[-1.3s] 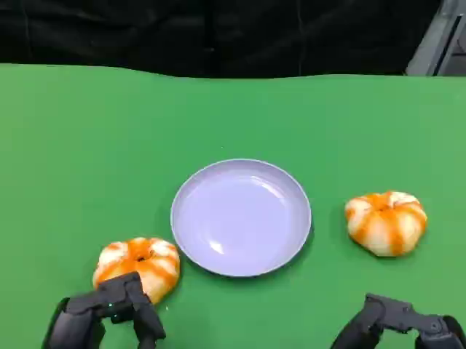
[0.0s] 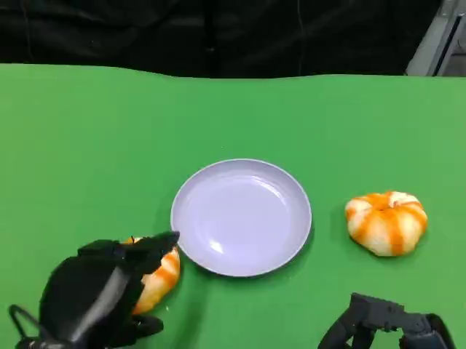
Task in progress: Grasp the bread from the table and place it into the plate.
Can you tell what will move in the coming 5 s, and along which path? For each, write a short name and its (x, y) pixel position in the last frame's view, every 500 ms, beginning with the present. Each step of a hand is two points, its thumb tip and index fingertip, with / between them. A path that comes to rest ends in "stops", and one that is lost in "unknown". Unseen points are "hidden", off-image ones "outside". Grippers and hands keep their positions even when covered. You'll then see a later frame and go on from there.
orange striped bread: (136, 270) (134, 269) (137, 264) (141, 258) (144, 252) (191, 230) (237, 209) (247, 212) (249, 221) (250, 227) (250, 227)
left robot hand: (160, 326)/(177, 236) (159, 319)/(171, 243) (162, 304)/(173, 241) (166, 287)/(177, 237) (170, 270)/(181, 233) (210, 258)/(227, 211) (250, 245)/(273, 190) (242, 259)/(261, 190) (222, 279)/(234, 195) (196, 301)/(197, 221) (161, 324)/(144, 276)
right robot hand: (324, 347)/(357, 320) (325, 347)/(357, 321) (324, 347)/(356, 321) (323, 347)/(355, 321) (322, 347)/(354, 321) (321, 347)/(353, 323) (321, 347)/(351, 325) (322, 348)/(352, 326) (324, 348)/(353, 328) (328, 348)/(357, 329) (335, 348)/(364, 330)

